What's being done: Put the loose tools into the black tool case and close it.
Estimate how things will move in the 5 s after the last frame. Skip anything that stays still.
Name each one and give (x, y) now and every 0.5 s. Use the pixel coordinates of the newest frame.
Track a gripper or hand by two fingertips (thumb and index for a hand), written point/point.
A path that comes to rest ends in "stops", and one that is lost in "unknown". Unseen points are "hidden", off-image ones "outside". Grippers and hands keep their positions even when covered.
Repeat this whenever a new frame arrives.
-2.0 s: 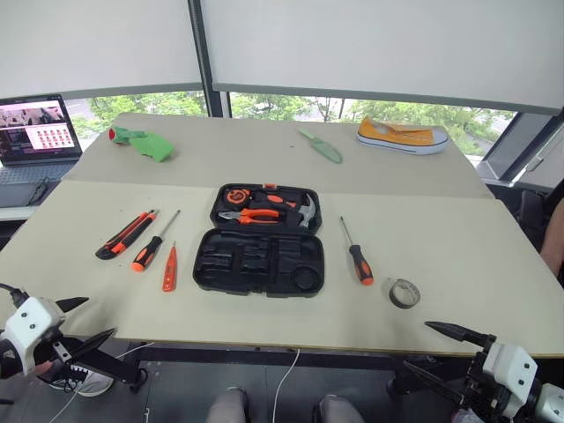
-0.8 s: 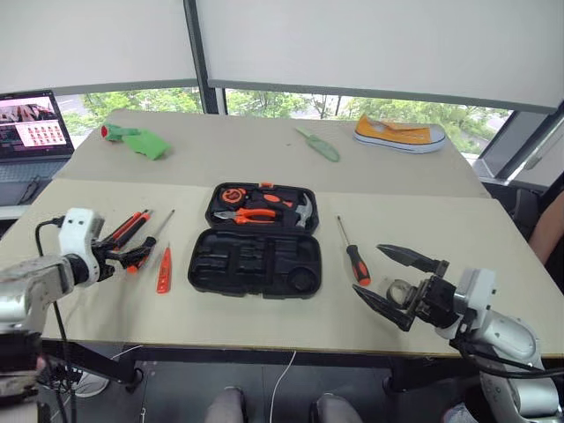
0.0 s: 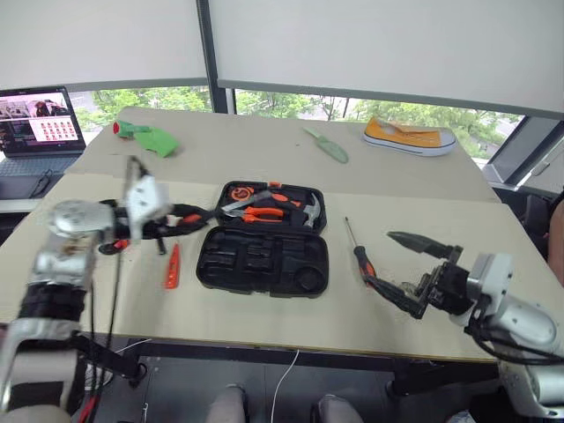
black tool case: (266, 240) (264, 240) (264, 240) (265, 239) (265, 239) (265, 238) (264, 238) (264, 238) (257, 238) stops
black and orange screwdriver: (210, 212) (245, 239) (244, 238) (245, 238) (246, 238) (246, 237) (247, 238) (247, 238) (239, 238) stops
black and orange screwdriver: (361, 257) (360, 256) (360, 256) (360, 256) (360, 256) (359, 255) (359, 253) (363, 252) (327, 238) (271, 237) (275, 247)
orange voltage tester pen: (173, 266) (170, 266) (170, 266) (171, 266) (171, 266) (172, 265) (173, 264) (172, 265) (164, 268) stops
orange and black utility knife: (129, 231) (126, 231) (126, 231) (127, 231) (128, 231) (129, 231) (129, 231) (126, 232) (117, 234) stops
roll of black tape: (408, 296) (407, 295) (406, 294) (406, 294) (407, 294) (406, 293) (404, 291) (406, 293) (400, 289) stops
left gripper: (208, 211)/(208, 223) (238, 234)/(236, 243) (238, 233)/(236, 244) (245, 235)/(244, 242) (250, 225)/(253, 235) (228, 229)/(237, 253) (204, 246)/(217, 283) (213, 240)/(226, 278) (196, 243)/(214, 277) (174, 250)/(198, 279) (174, 246)/(198, 276)
right gripper: (387, 234)/(364, 277) (371, 230)/(353, 272) (368, 235)/(349, 278) (368, 240)/(349, 281) (382, 247)/(359, 283) (412, 256)/(379, 277) (415, 261)/(382, 271) (389, 258)/(370, 264) (339, 240)/(331, 247) (279, 233)/(277, 243) (276, 241)/(274, 251)

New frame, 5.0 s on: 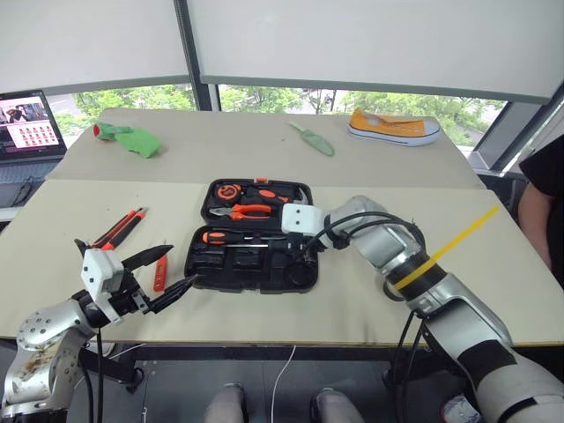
orange voltage tester pen: (161, 269) (158, 270) (160, 269) (160, 269) (161, 268) (154, 271) (185, 263) (217, 255) (228, 252) stops
left gripper: (174, 246)/(198, 276) (177, 246)/(200, 275) (173, 251)/(196, 280) (113, 258)/(144, 278) (35, 314)/(74, 311) (146, 277)/(176, 275) (175, 263)/(192, 269) (204, 249)/(207, 262) (219, 247)/(219, 259) (220, 245)/(220, 258) (227, 217)/(227, 245)
right gripper: (276, 241)/(274, 251) (271, 220)/(269, 251) (259, 242)/(259, 247) (271, 229)/(266, 249) (341, 234)/(331, 275) (329, 211)/(322, 258) (332, 213)/(324, 260) (335, 216)/(326, 261) (337, 228)/(328, 274) (337, 232)/(328, 277) (337, 234)/(329, 278)

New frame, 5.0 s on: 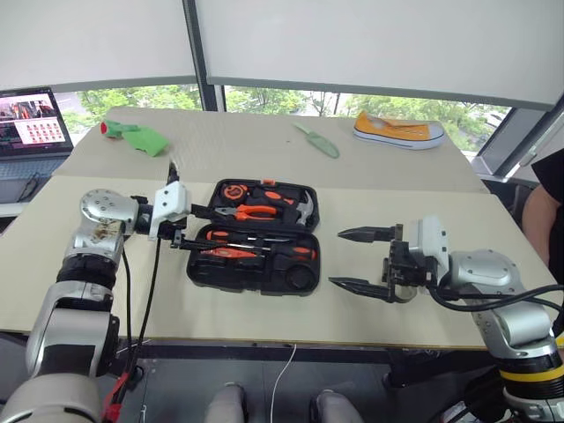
orange and black utility knife: hidden (123, 231) (118, 233) (119, 233) (119, 234) (150, 247) (195, 262) (234, 272) (237, 275) stops
left gripper: (227, 217)/(227, 245) (233, 249)/(231, 253) (230, 245)/(229, 249) (150, 241)/(166, 248) (70, 238)/(103, 246) (123, 246)/(147, 255) (171, 257)/(183, 270) (214, 263)/(215, 281) (233, 241)/(228, 273) (238, 257)/(237, 268) (244, 263)/(242, 268)
right gripper: (337, 234)/(329, 278) (339, 239)/(330, 282) (338, 241)/(329, 284) (333, 234)/(319, 276) (328, 227)/(310, 269) (333, 233)/(318, 275) (340, 241)/(325, 283) (345, 249)/(331, 291) (345, 252)/(332, 294) stops
human hand: outside outside outside outside (523, 371)/(521, 379) (526, 366)/(527, 375) (536, 363)/(538, 375) (545, 363)/(548, 376) outside (536, 366)/(539, 381) (541, 372)/(545, 388)

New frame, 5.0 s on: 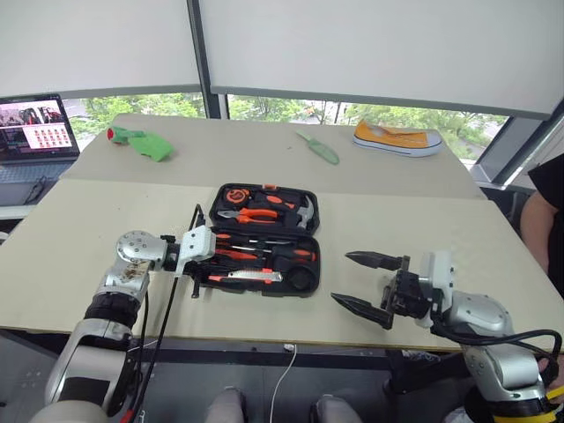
black tool case: (258, 241) (258, 241) (254, 241) (258, 241) (255, 241) (257, 241) (259, 241) (254, 241) (259, 250) (265, 260) (267, 266)
black and orange screwdriver: (241, 240) (241, 240) (238, 241) (242, 241) (238, 241) (241, 241) (242, 241) (237, 241) (242, 250) (247, 259) (248, 263)
black and orange screwdriver: (282, 253) (282, 253) (278, 253) (282, 254) (279, 253) (280, 253) (282, 253) (278, 253) (283, 263) (289, 273) (292, 277)
orange voltage tester pen: (230, 255) (230, 256) (227, 256) (230, 256) (227, 256) (229, 256) (230, 256) (225, 257) (229, 267) (234, 277) (236, 282)
orange and black utility knife: (241, 277) (241, 278) (238, 278) (242, 278) (238, 279) (241, 279) (242, 279) (238, 279) (243, 290) (248, 301) (251, 305)
roll of black tape: (400, 291) (400, 291) (396, 287) (402, 293) (333, 265) (302, 277) (303, 280) (299, 280) (306, 292) (313, 304) (316, 309)
left gripper: (244, 263)/(242, 268) (241, 256)/(241, 267) (218, 263)/(216, 308) (226, 270)/(228, 312) (221, 264)/(226, 304) (217, 264)/(226, 304) (205, 251)/(217, 286) (183, 220)/(183, 224) (185, 223)/(194, 227) (186, 225)/(205, 230) (212, 225)/(213, 232)
right gripper: (345, 255)/(331, 293) (375, 263)/(357, 300) (445, 305)/(419, 335) (402, 297)/(391, 312) (327, 267)/(320, 277) (298, 279)/(293, 289) (293, 278)/(293, 313) (317, 236)/(317, 239) (331, 234)/(322, 241) (345, 231)/(328, 243) (326, 234)/(323, 242)

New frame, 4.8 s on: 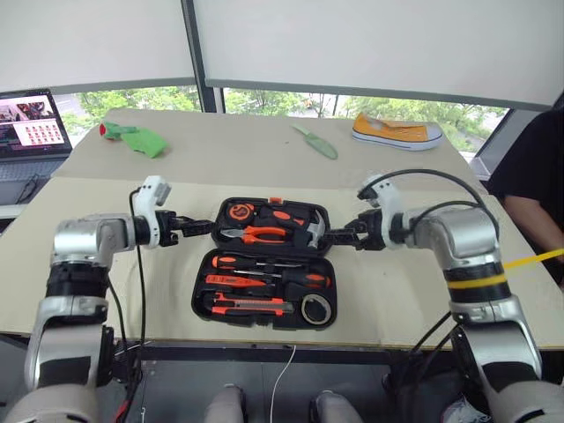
black tool case: (267, 264) (267, 269) (267, 273) (271, 283) (276, 288) (269, 279) (266, 260) (264, 261) stops
left gripper: (214, 222)/(215, 229) (209, 231)/(211, 237) (204, 239)/(207, 245) (192, 258)/(196, 273) (194, 233)/(196, 238) (216, 243)/(216, 249) (194, 236)/(196, 239) (220, 240)/(221, 243) (246, 244)/(246, 248) (266, 248)/(266, 251) (266, 249)/(266, 252)
right gripper: (324, 232)/(321, 240) (330, 238)/(326, 245) (335, 244)/(331, 250) (349, 257)/(345, 265) (367, 305)/(366, 308) (321, 315)/(320, 318) (325, 267)/(324, 270) (312, 275)/(311, 278) (299, 283)/(298, 286) (286, 291)/(285, 294) (290, 288)/(285, 294)

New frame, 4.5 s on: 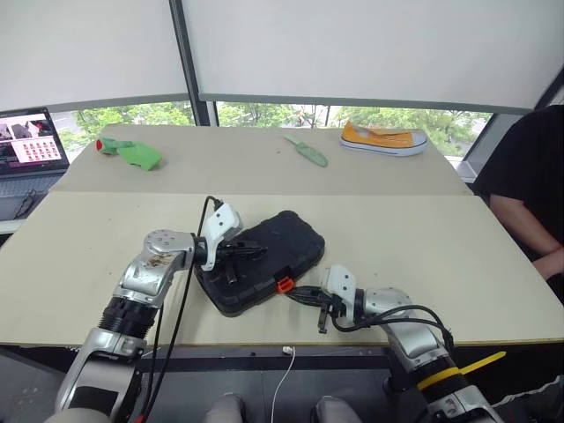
right gripper: (286, 291)/(285, 294) (290, 288)/(285, 294) (295, 285)/(284, 294) (296, 284)/(282, 296) (288, 289)/(279, 297) (279, 293)/(277, 297) (286, 288)/(274, 298) (283, 289)/(275, 296) (281, 290)/(278, 293) (286, 290)/(284, 293) (291, 291)/(285, 298)

